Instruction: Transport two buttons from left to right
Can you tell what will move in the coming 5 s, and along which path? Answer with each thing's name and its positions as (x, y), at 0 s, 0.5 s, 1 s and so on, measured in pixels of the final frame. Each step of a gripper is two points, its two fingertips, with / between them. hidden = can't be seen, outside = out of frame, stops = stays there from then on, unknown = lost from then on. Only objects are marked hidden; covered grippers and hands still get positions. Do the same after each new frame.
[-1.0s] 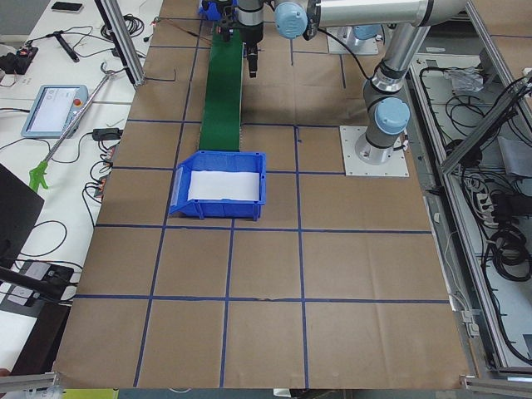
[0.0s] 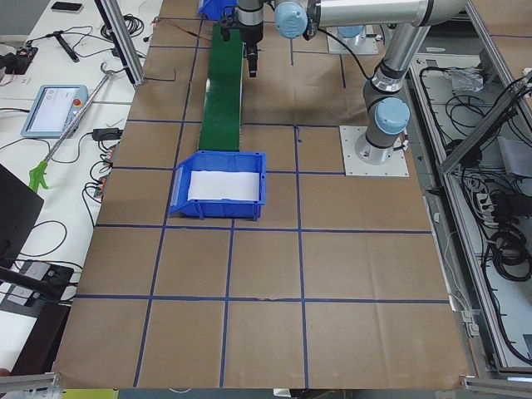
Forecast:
robot's right gripper: outside outside outside (222, 2)/outside (222, 4)/outside outside outside outside outside outside outside

